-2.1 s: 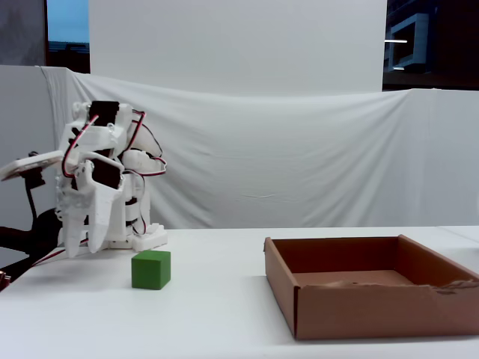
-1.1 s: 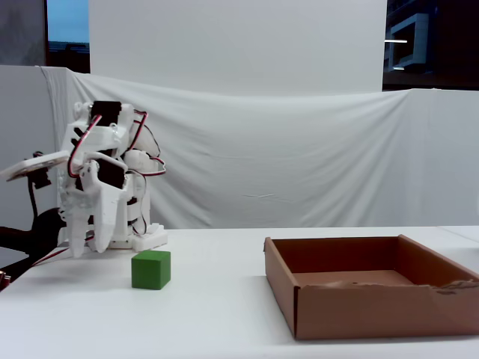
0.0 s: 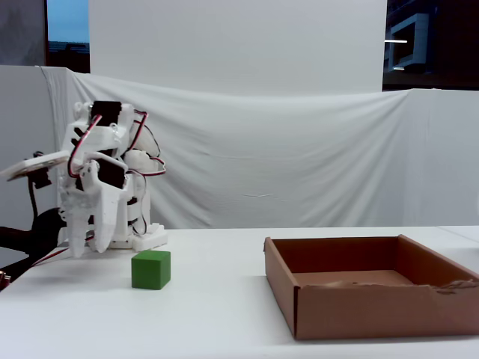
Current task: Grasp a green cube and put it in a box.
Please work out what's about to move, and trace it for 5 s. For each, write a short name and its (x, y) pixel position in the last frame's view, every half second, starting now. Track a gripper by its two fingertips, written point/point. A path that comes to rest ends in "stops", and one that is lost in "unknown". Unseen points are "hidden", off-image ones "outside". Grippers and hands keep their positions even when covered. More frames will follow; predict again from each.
white robot gripper: (77, 257)/(100, 251) (97, 230)/(127, 223) (116, 211)/(151, 203) (123, 224)/(164, 216) (127, 234)/(169, 228) (129, 246)/(172, 244) (132, 252)/(176, 251) (132, 261)/(178, 260) (132, 269)/(178, 268) (132, 269)/(174, 269) (131, 268)/(171, 269)

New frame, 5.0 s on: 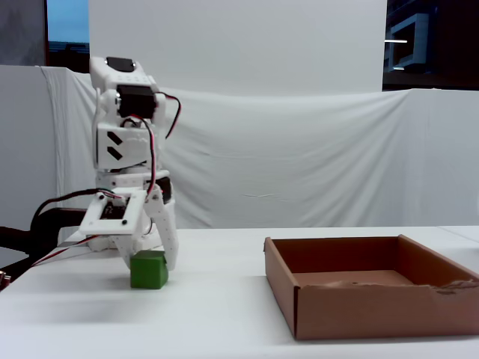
green cube: (149, 269) (147, 269) (152, 262) (183, 235) (229, 203) (270, 203) (293, 220) (308, 236) (313, 257) (313, 264) (313, 271)
white robot gripper: (131, 268)/(171, 269) (131, 268)/(168, 270) (135, 262)/(173, 264) (166, 238)/(203, 234) (212, 209)/(248, 199) (252, 211)/(285, 198) (276, 227)/(307, 215) (291, 242)/(321, 230) (295, 261)/(327, 248) (278, 246)/(311, 236) (260, 230)/(294, 224)

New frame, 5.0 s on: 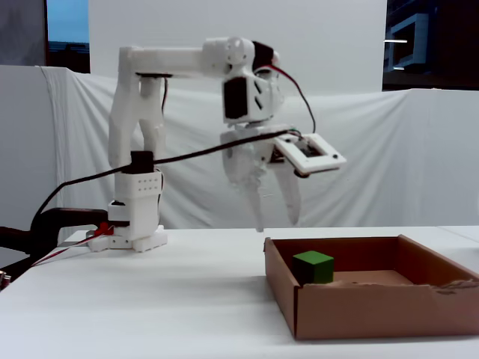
white robot gripper: (260, 230)/(294, 224) (150, 209)/(195, 202) (98, 252)/(135, 251) (81, 265)/(112, 264) (75, 257)/(102, 254) stops

